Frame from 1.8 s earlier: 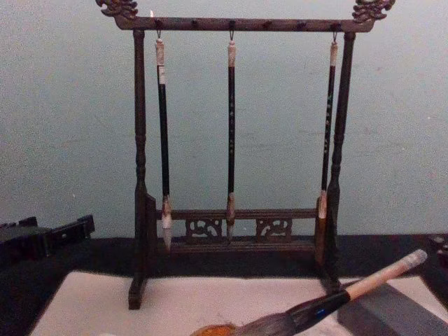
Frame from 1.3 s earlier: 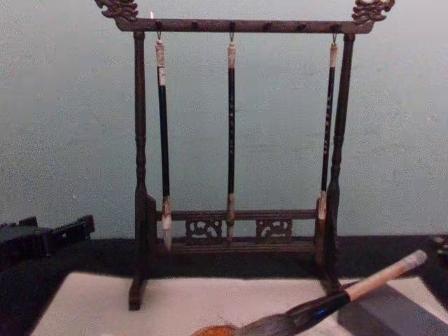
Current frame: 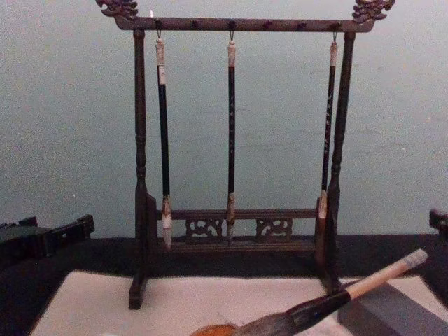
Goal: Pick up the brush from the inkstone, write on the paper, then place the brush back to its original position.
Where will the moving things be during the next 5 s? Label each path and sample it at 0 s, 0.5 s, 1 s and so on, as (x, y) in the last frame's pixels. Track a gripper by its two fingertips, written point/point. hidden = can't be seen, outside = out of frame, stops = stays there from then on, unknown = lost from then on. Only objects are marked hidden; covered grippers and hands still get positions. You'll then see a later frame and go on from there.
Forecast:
robot's right gripper: (435, 216)/outside outside (447, 217)/outside (421, 216)/(438, 266) (407, 217)/(424, 265) (393, 213)/(409, 260) (396, 210)/(411, 260) (406, 219)/(419, 270) (405, 223)/(417, 273) (396, 218)/(410, 267) (396, 219)/(409, 265)

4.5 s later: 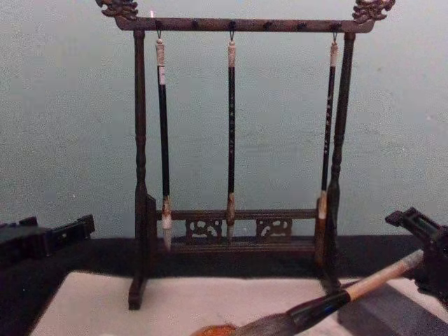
large calligraphy brush with wooden handle: (316, 308) (316, 308) (316, 306) (316, 304) (314, 293) (312, 255) (295, 233) (252, 236) (213, 245) (204, 267) (202, 301)
robot's right gripper: (396, 218)/(410, 267) (396, 219)/(409, 265) (399, 231)/(405, 254) (402, 238)/(405, 248) (402, 226)/(404, 236) (409, 169)/(411, 179) (384, 101)/(387, 111) (298, 77)/(305, 84) (228, 71)/(238, 75) (207, 94)/(218, 96) (194, 123)/(205, 123)

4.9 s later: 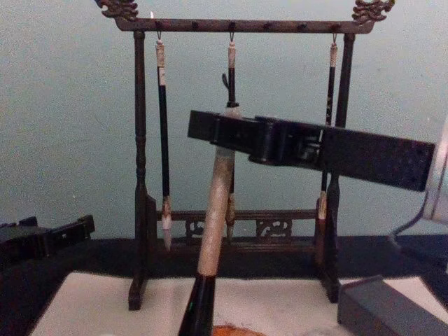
large calligraphy brush with wooden handle: (203, 294) (197, 329) (232, 335) (298, 329) (265, 283) (203, 287) (237, 330) (303, 317) (281, 265) (263, 288) (246, 311)
robot's right gripper: (198, 117)/(210, 118) (189, 153)/(201, 152) (230, 172)/(240, 171) (295, 163)/(304, 162) (277, 85)/(286, 87) (200, 115)/(211, 117) (239, 163)/(248, 164) (307, 159)/(315, 160) (307, 102)/(316, 105) (221, 117)/(232, 120) (214, 156)/(225, 157)

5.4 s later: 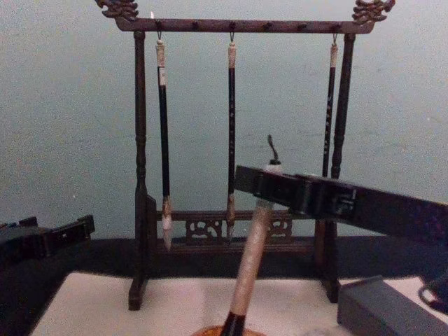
large calligraphy brush with wooden handle: (232, 329) (252, 302) (272, 274) (289, 254) (307, 237) (313, 257) (318, 285) (324, 299) (325, 304) (324, 307) (322, 307)
robot's right gripper: (243, 172)/(252, 173) (297, 174)/(306, 174) (311, 118)/(320, 122) (339, 87)/(345, 94) (407, 130)/(409, 141) (408, 180)/(410, 191) (403, 214)/(405, 225) (412, 229)/(414, 239) (411, 236)/(413, 247) (409, 242)/(412, 253) (404, 241)/(407, 252)

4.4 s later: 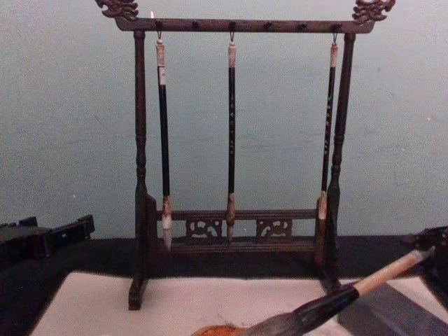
robot's right gripper: (410, 242)/(412, 253) (405, 241)/(407, 251) (405, 241)/(408, 251) (401, 231)/(408, 259) (399, 219)/(412, 271) (413, 227)/(438, 280) (426, 202)/outside (373, 191)/(434, 187) (370, 207)/(429, 187) (371, 211)/(427, 192) (366, 206)/(421, 191)

